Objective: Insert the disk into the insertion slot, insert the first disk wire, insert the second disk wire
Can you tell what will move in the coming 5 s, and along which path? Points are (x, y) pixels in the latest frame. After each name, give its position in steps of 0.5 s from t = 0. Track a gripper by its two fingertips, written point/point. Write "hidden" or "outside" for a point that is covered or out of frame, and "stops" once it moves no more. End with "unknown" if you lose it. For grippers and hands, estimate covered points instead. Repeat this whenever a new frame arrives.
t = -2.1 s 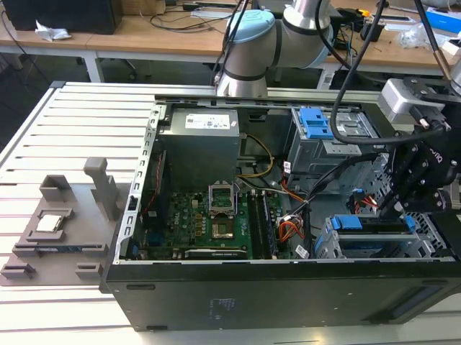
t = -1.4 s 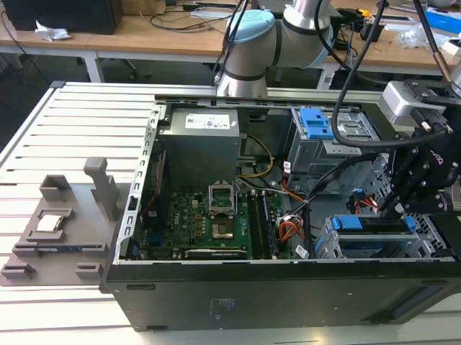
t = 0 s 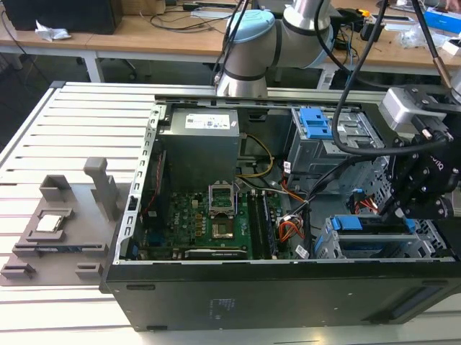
gripper: (390, 216)/(392, 220) (389, 214)/(393, 222) (395, 206)/(400, 214) (402, 203)/(402, 203) (406, 197)/(406, 197) (406, 196)/(406, 197) (406, 196)/(407, 197) (406, 196)/(406, 196) (394, 194)/(394, 194) (386, 187)/(386, 187) (384, 186)/(384, 187)

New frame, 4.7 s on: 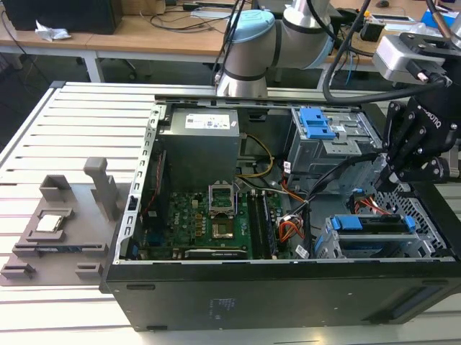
gripper: (385, 186)/(385, 187) (383, 186)/(384, 187) (382, 188)/(382, 188) (378, 186)/(378, 186) (365, 183)/(365, 184) (361, 184)/(361, 184) (361, 185)/(361, 185) (357, 178)/(366, 192) (358, 180)/(366, 193) (355, 180)/(364, 192) (354, 183)/(363, 195)

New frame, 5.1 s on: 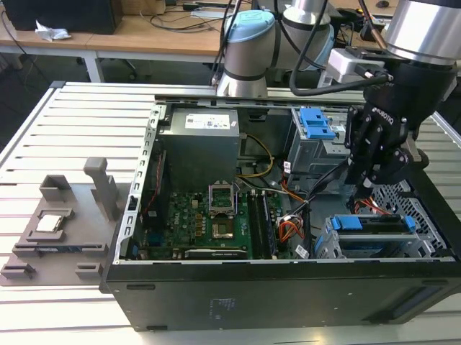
gripper: (354, 184)/(363, 196) (355, 191)/(364, 204) (355, 192)/(365, 204) (359, 197)/(361, 199) (361, 202)/(362, 204) (360, 203)/(361, 205) (364, 208)/(366, 211) (369, 211)/(370, 214) (371, 211)/(373, 214) (374, 212)/(375, 215) (377, 212)/(378, 215)

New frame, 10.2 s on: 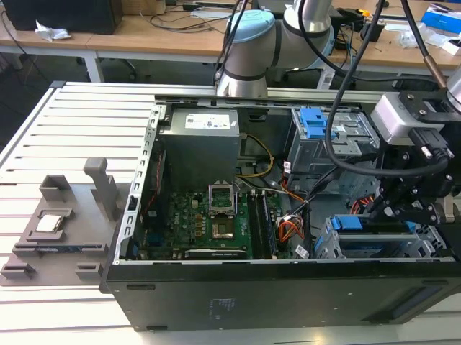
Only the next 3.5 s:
gripper: (379, 212)/(380, 215) (378, 213)/(379, 216) (377, 215)/(379, 218) (377, 215)/(379, 218) (375, 211)/(381, 223) (383, 200)/(388, 210) (393, 192)/(393, 193) (393, 191)/(393, 192)

